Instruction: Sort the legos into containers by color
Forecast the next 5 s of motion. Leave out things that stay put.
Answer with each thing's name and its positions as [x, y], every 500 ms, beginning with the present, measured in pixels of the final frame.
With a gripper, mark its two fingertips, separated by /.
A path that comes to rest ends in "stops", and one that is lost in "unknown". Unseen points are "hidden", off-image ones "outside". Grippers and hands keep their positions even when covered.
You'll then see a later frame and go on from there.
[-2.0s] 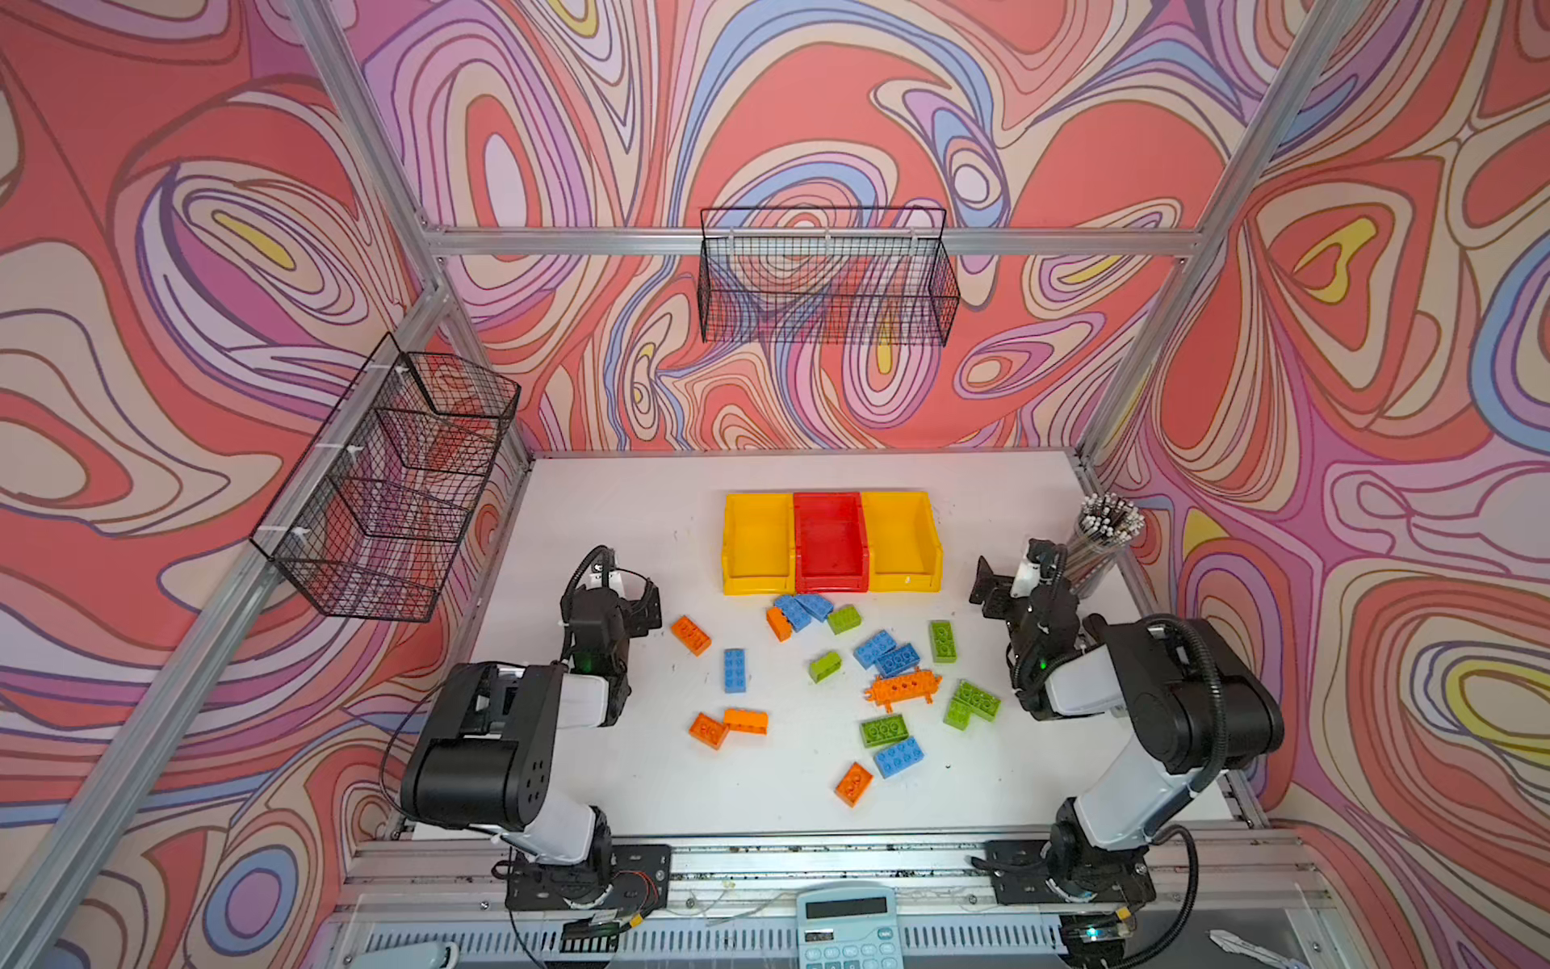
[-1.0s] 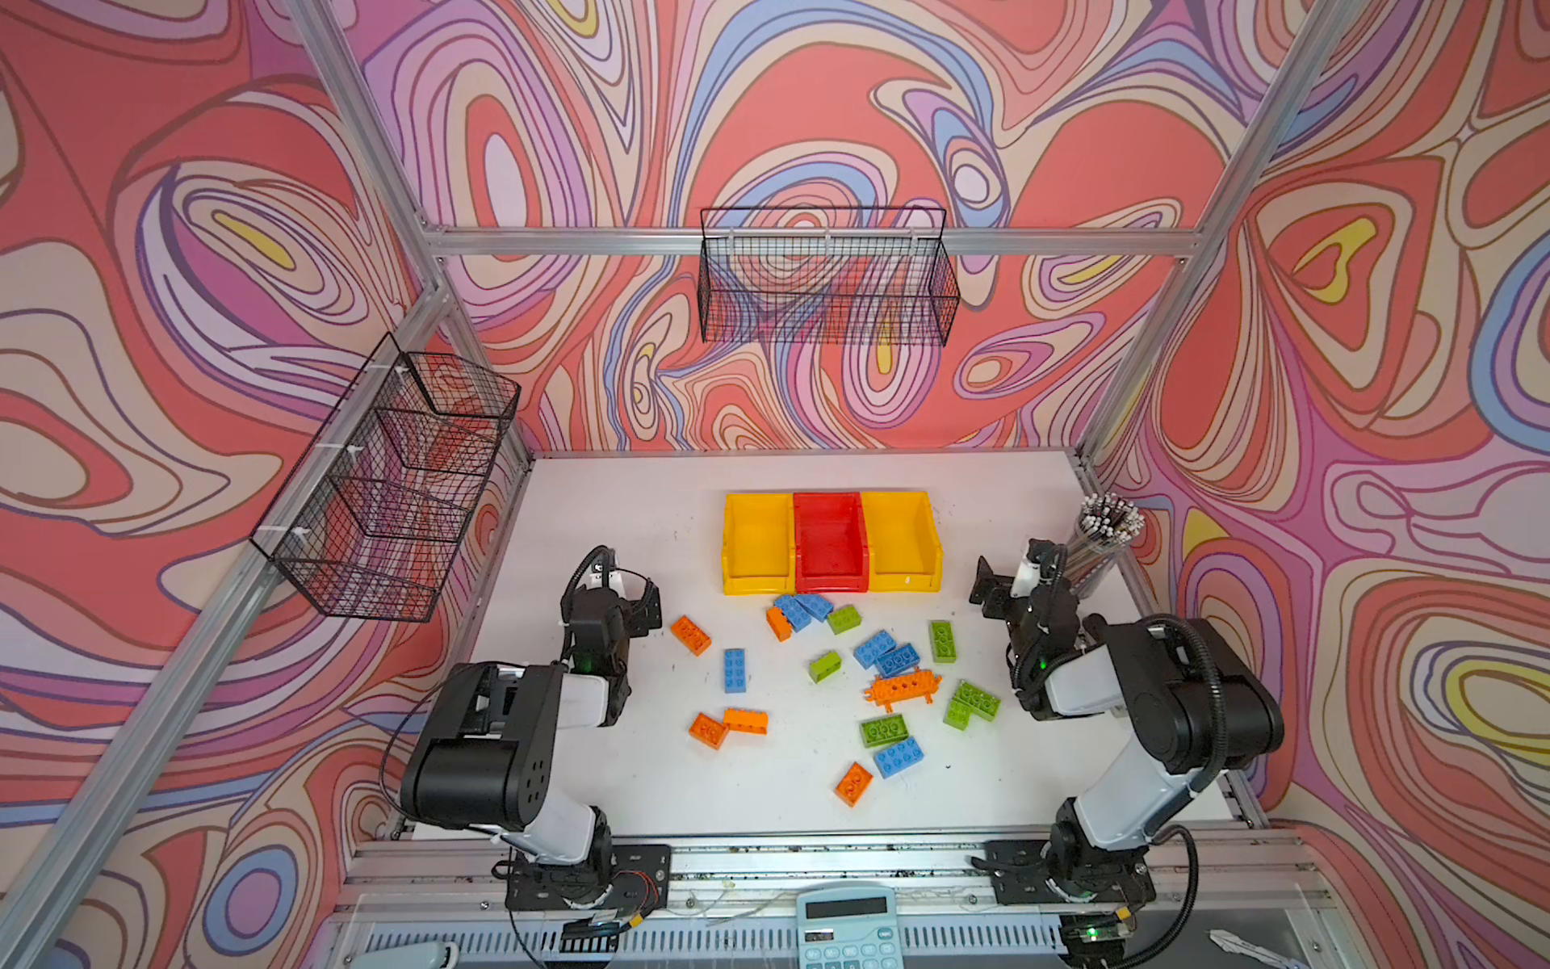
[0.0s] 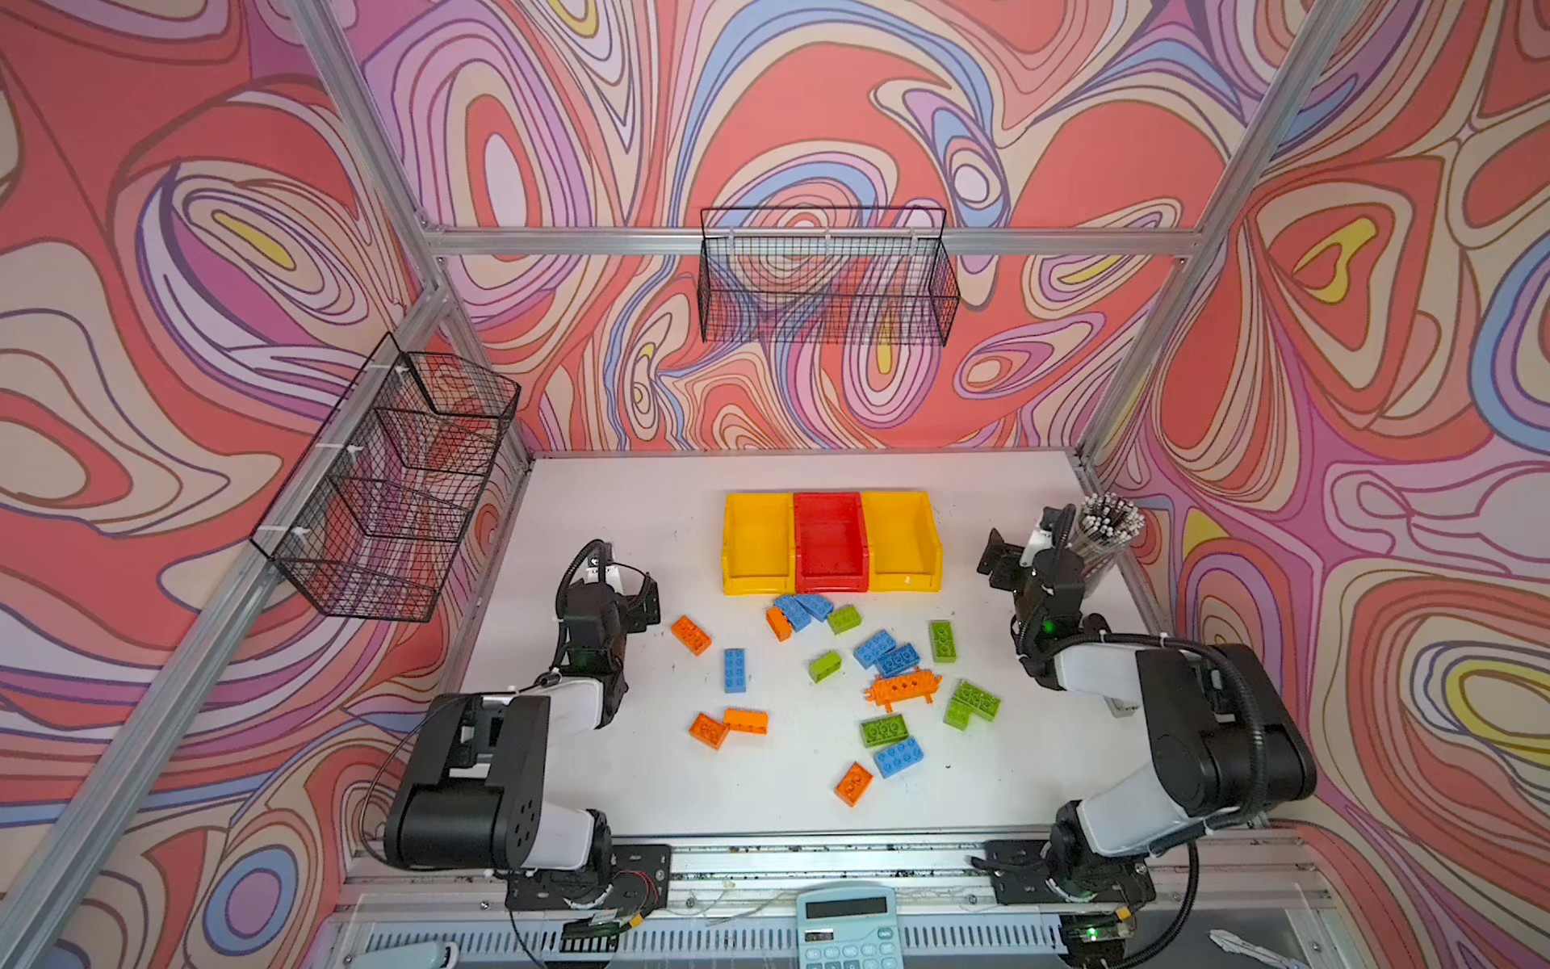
long green brick: [942, 640] [942, 640] [942, 640] [942, 640] [942, 640] [942, 640] hidden hidden hidden [886, 543] [886, 545]
robot's left gripper: [586, 581]/[646, 577] [597, 554]/[660, 549] [743, 561]/[802, 587] [794, 595]/[848, 632] [760, 616]/[816, 651] [746, 630]/[803, 663] [742, 634]/[799, 666] stops
robot's right gripper: [992, 533]/[1048, 545] [988, 536]/[1046, 550] [962, 554]/[1016, 563] [951, 575]/[1002, 582] [939, 597]/[984, 604] [930, 624]/[967, 631] [938, 633]/[954, 635] [924, 558]/[940, 560] [886, 524]/[901, 525] [875, 524]/[906, 525] [904, 530]/[941, 533]

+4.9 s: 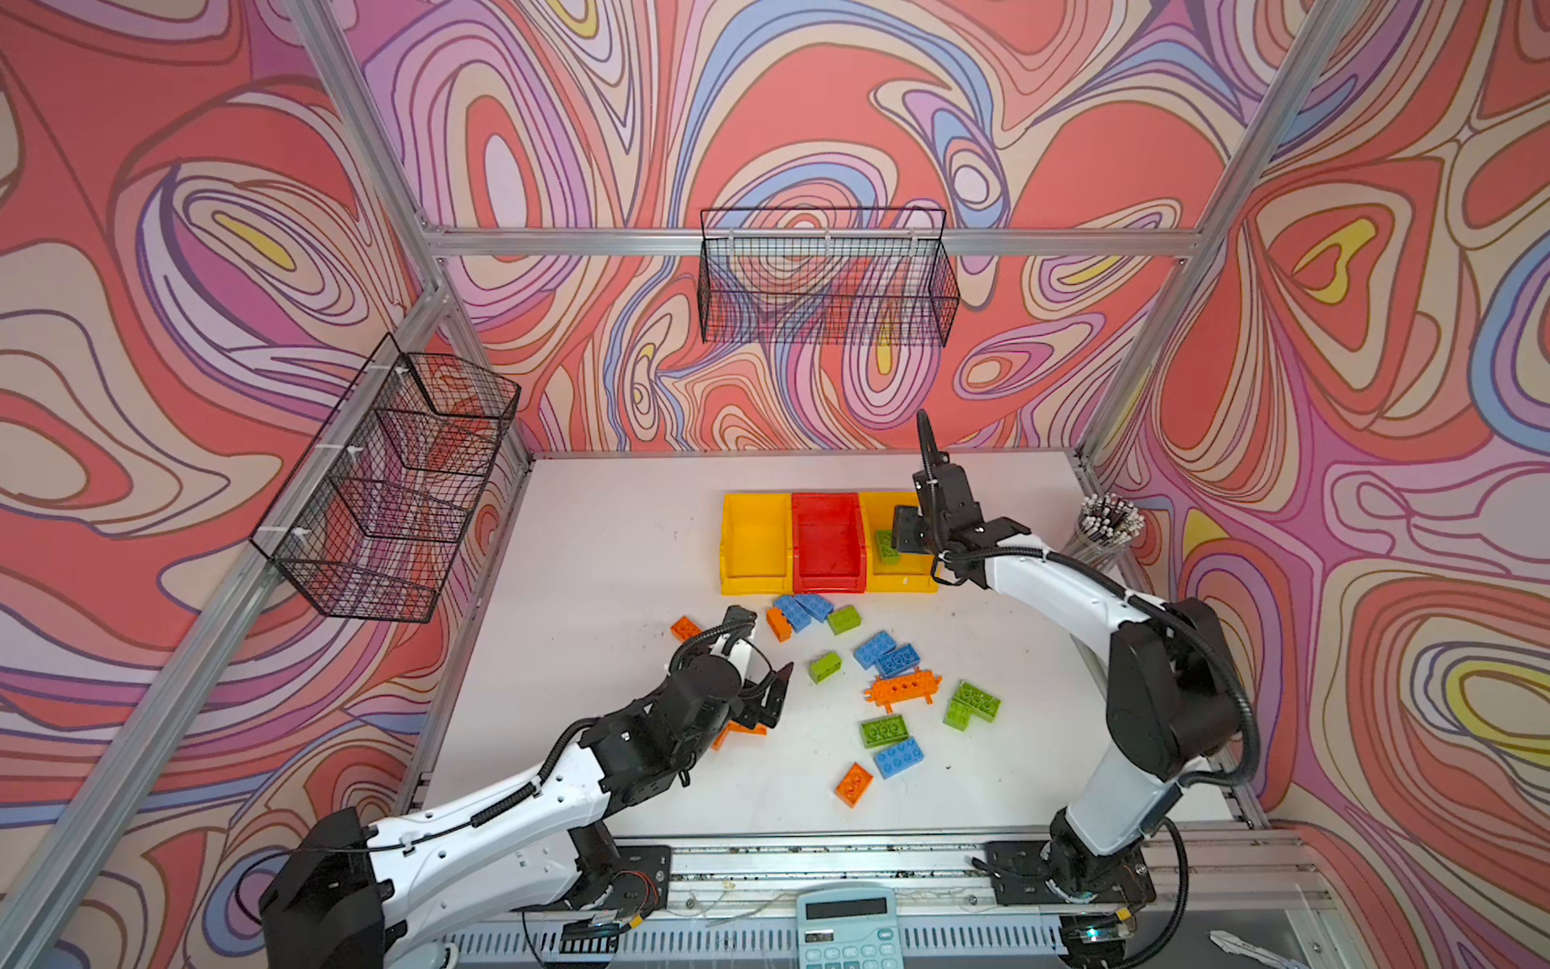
long green brick: [976, 700] [976, 700] [976, 700] [976, 700] hidden hidden hidden hidden [899, 545] hidden hidden
robot's left gripper: [729, 637]/[789, 665] [753, 644]/[810, 674] [766, 646]/[821, 677] [771, 651]/[825, 682] [770, 654]/[824, 685] [770, 654]/[824, 686] [764, 654]/[818, 684] [744, 650]/[802, 677] [733, 647]/[793, 672] [743, 642]/[802, 668] [725, 661]/[785, 680]
robot's right gripper: [895, 521]/[931, 524] [933, 586]/[972, 591] [948, 639]/[988, 650] [959, 663]/[1007, 684] [958, 680]/[1005, 703] [960, 689]/[994, 704] [936, 621]/[971, 634] [888, 534]/[923, 539] [881, 516]/[924, 520] [891, 544]/[935, 548] [832, 614]/[876, 607]

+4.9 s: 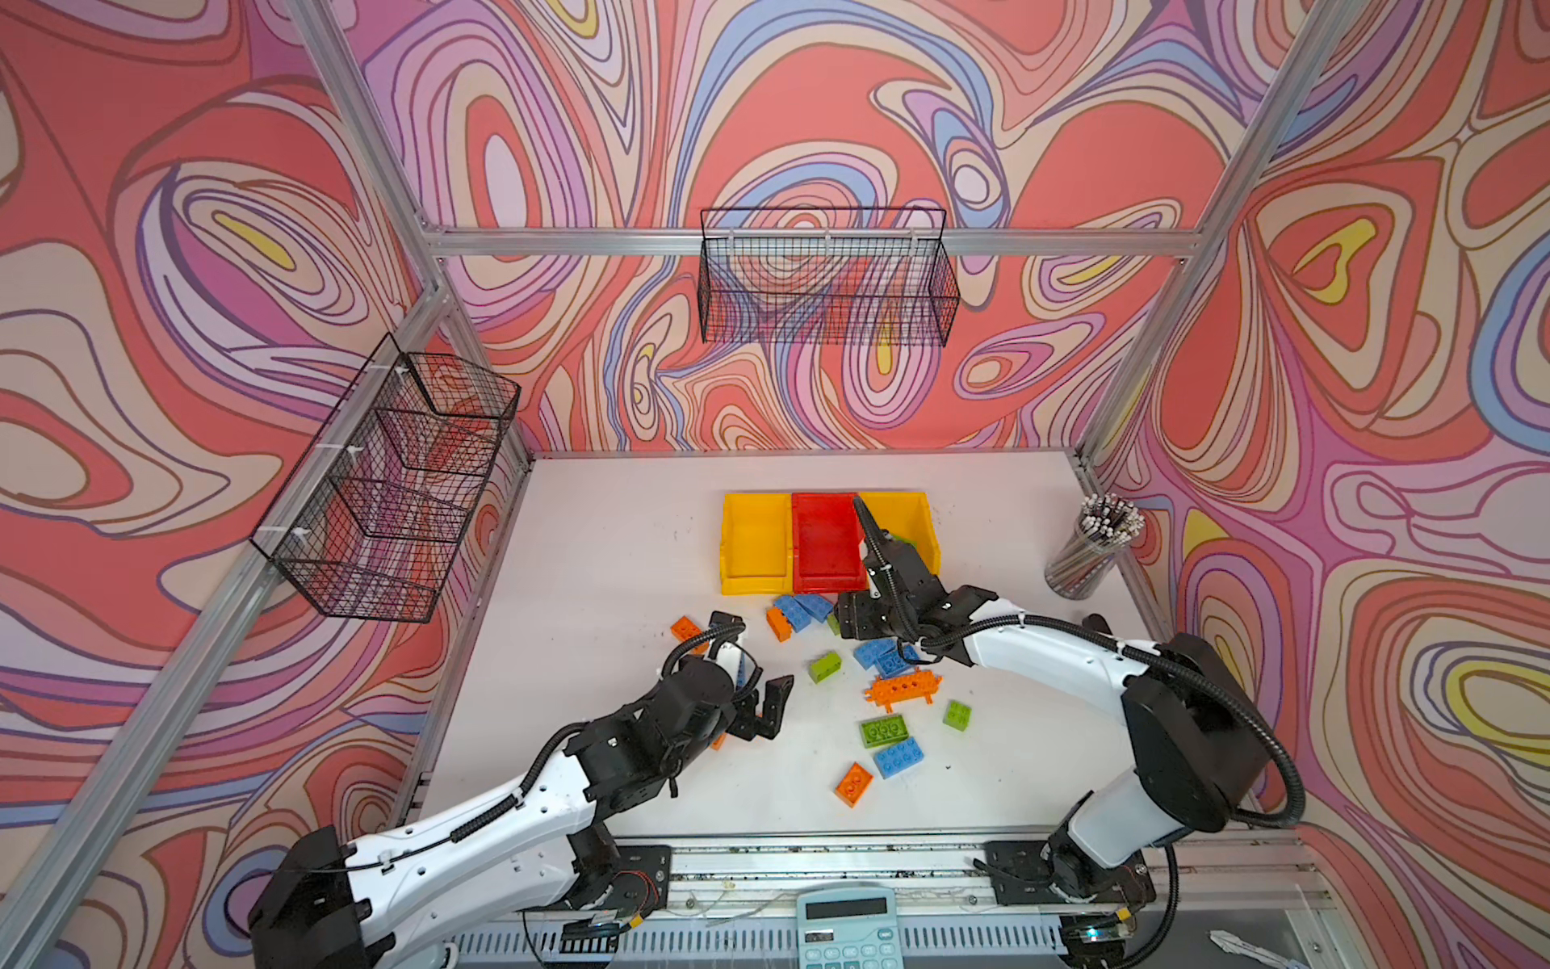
small green brick: [845, 618] hidden hidden hidden hidden [901, 538] [902, 539] [903, 540] [903, 540] [903, 540] hidden
robot's left gripper: [731, 658]/[790, 679] [712, 665]/[773, 682] [710, 667]/[771, 683] [711, 666]/[772, 683] [726, 657]/[787, 676] [735, 649]/[797, 670] [760, 649]/[819, 673] [780, 655]/[835, 681] [776, 656]/[831, 682] [772, 655]/[828, 681] [754, 662]/[811, 687]
robot's right gripper: [837, 609]/[881, 604] [823, 615]/[864, 605] [823, 622]/[853, 613] [830, 611]/[854, 604] [877, 532]/[902, 529] [874, 524]/[914, 520] [923, 561]/[960, 563] [959, 666]/[997, 675] [938, 706]/[972, 713] [941, 704]/[960, 708] [903, 578]/[922, 581]

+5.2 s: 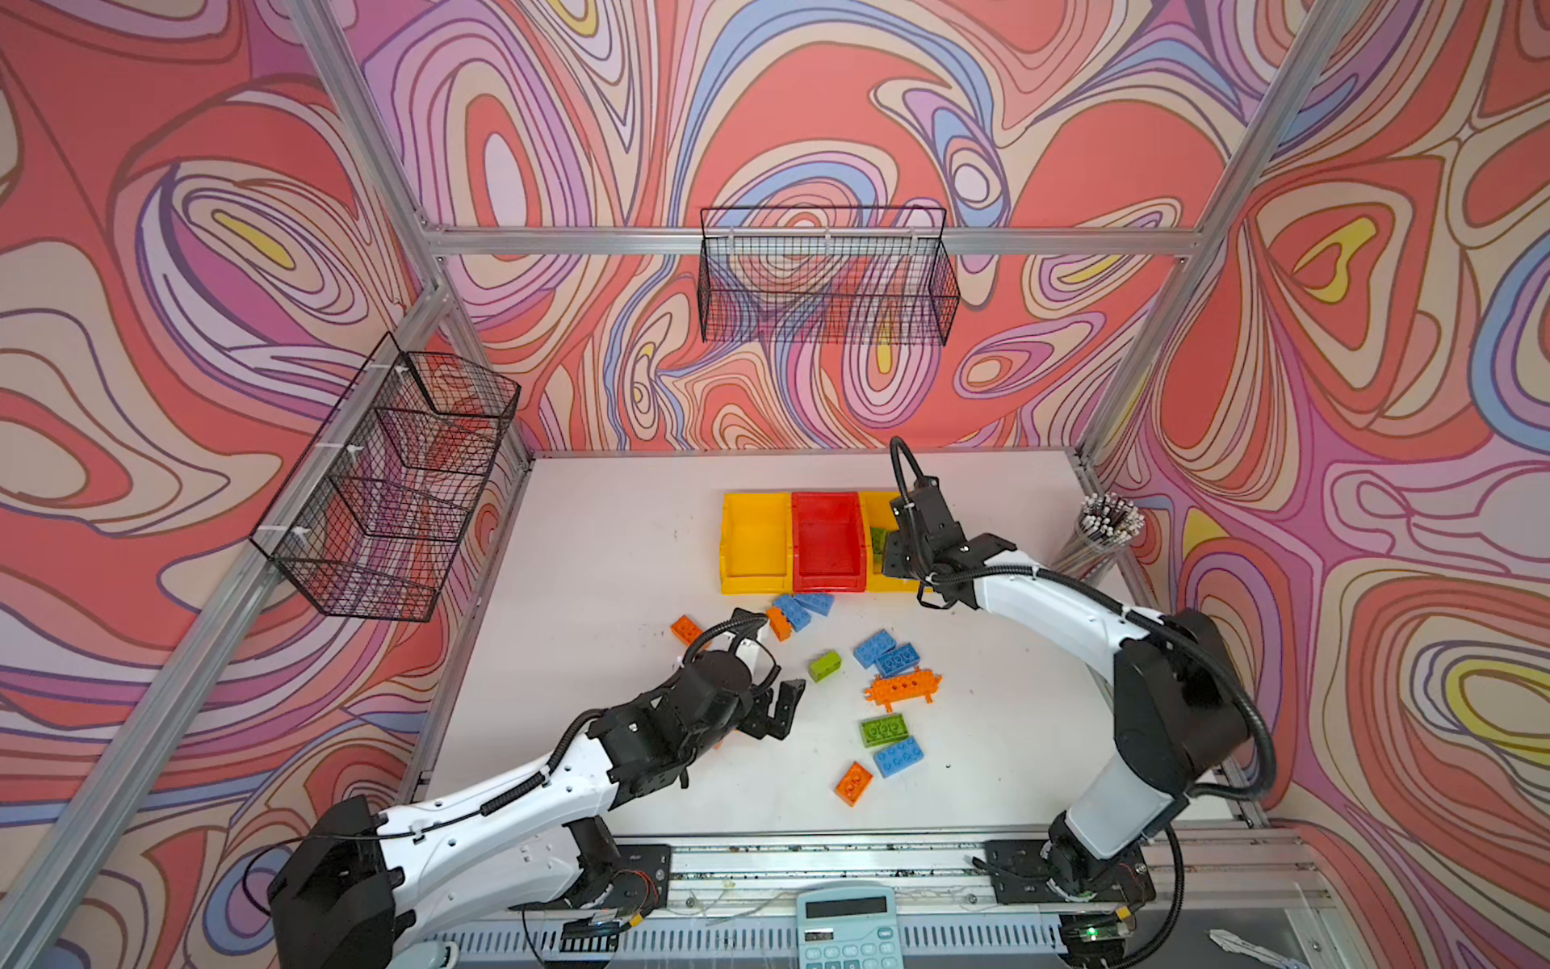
small green brick: [823, 664] [823, 664] [823, 664] hidden hidden hidden hidden hidden [903, 550] stops
robot's left gripper: [744, 660]/[802, 685] [727, 662]/[787, 684] [750, 652]/[807, 679] [785, 648]/[836, 685] [797, 656]/[828, 677] [813, 663]/[824, 670] [835, 631]/[845, 636] [880, 556]/[890, 561] [875, 527]/[905, 532] [846, 548]/[893, 556] [765, 609]/[816, 618]
robot's right gripper: [896, 550]/[913, 552] [887, 515]/[917, 518] [886, 519]/[936, 524] [922, 589]/[975, 596] [931, 605]/[984, 613] [934, 608]/[988, 616] [943, 605]/[997, 615] [958, 605]/[1013, 619] [967, 608]/[1022, 623] [966, 612]/[1022, 627] [937, 622]/[989, 636]

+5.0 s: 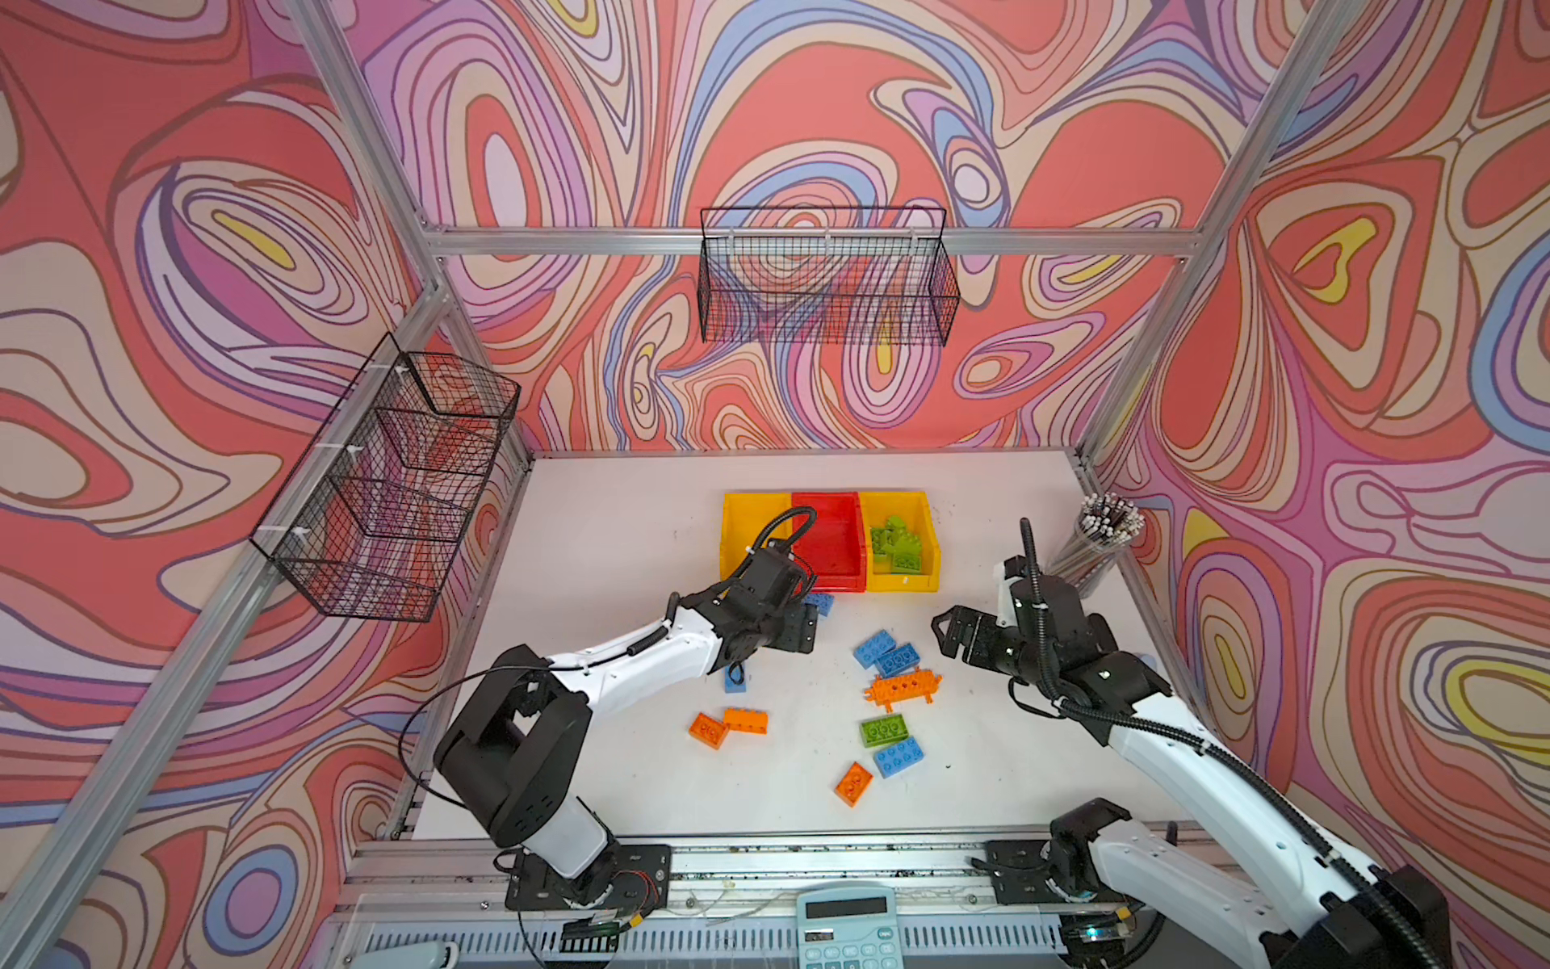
robot's left gripper: [760, 613]/[812, 622] [729, 610]/[778, 611] [721, 605]/[768, 602] [718, 593]/[763, 587] [712, 579]/[755, 570] [728, 589]/[773, 581] [753, 615]/[800, 612] [751, 630]/[789, 627] [753, 626]/[776, 625] stops
robot's right gripper: [934, 622]/[986, 636] [889, 618]/[939, 629] [862, 582]/[910, 590] [861, 567]/[907, 574] [869, 561]/[916, 569] [888, 591]/[937, 597] [909, 608]/[960, 615] stops

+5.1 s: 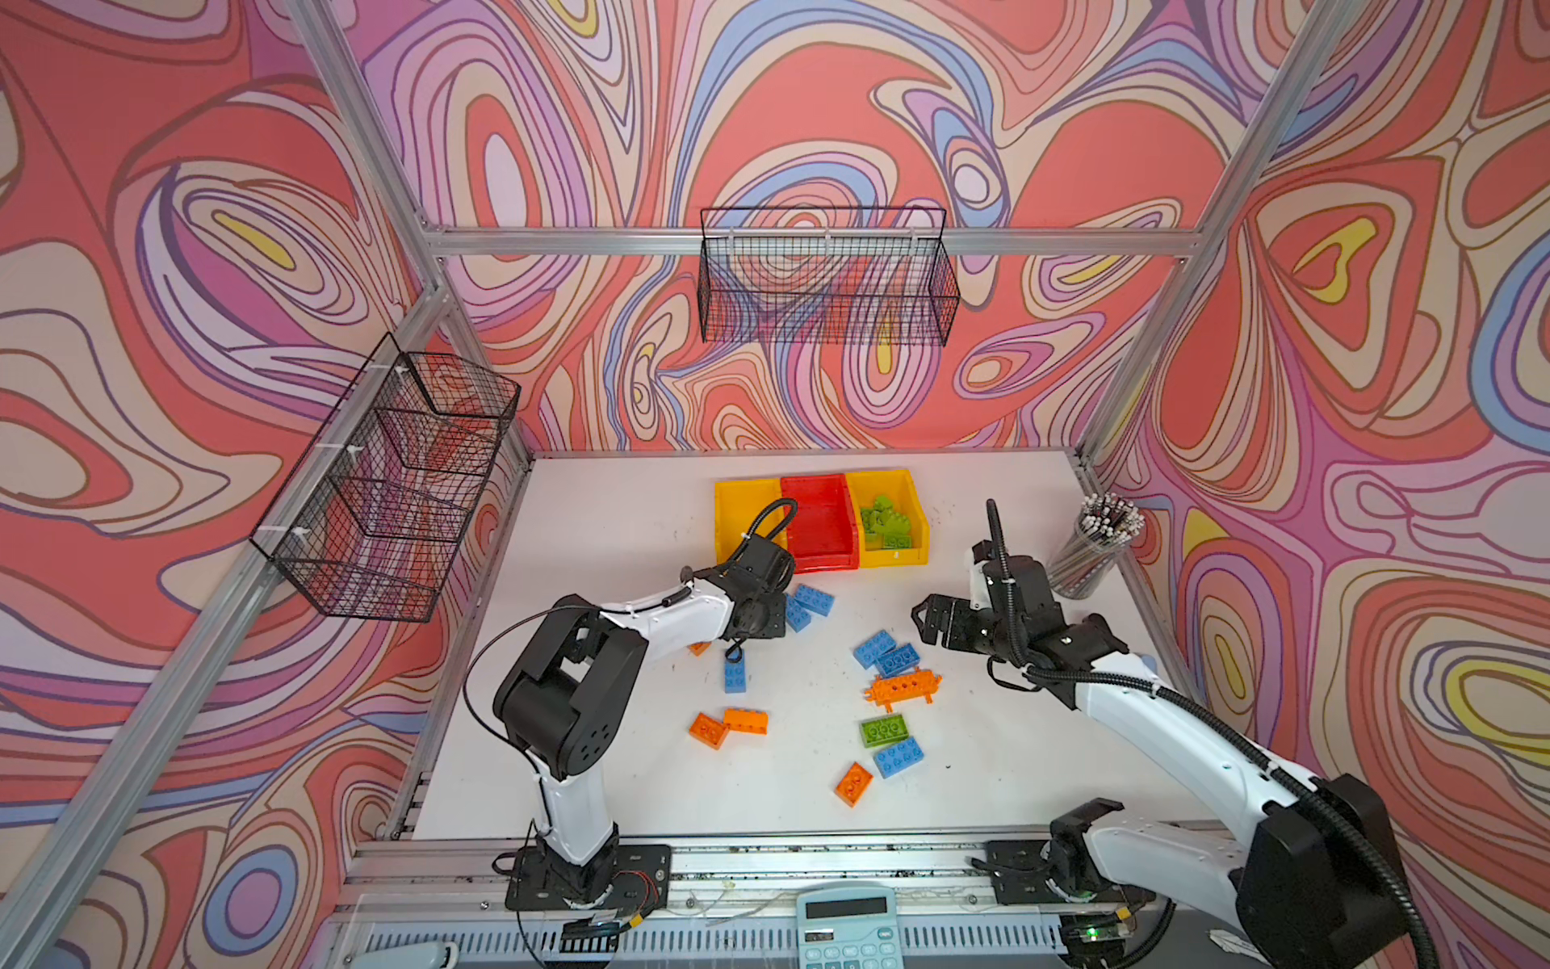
robot's left gripper: [758, 620]/[770, 620] [758, 596]/[769, 596] [754, 529]/[766, 528] [817, 520]/[828, 519] [828, 525]/[838, 524] [797, 530]/[808, 529] [741, 533]/[760, 529] [709, 538]/[753, 530] [674, 624]/[720, 612] [680, 633]/[717, 622] [693, 626]/[707, 621]

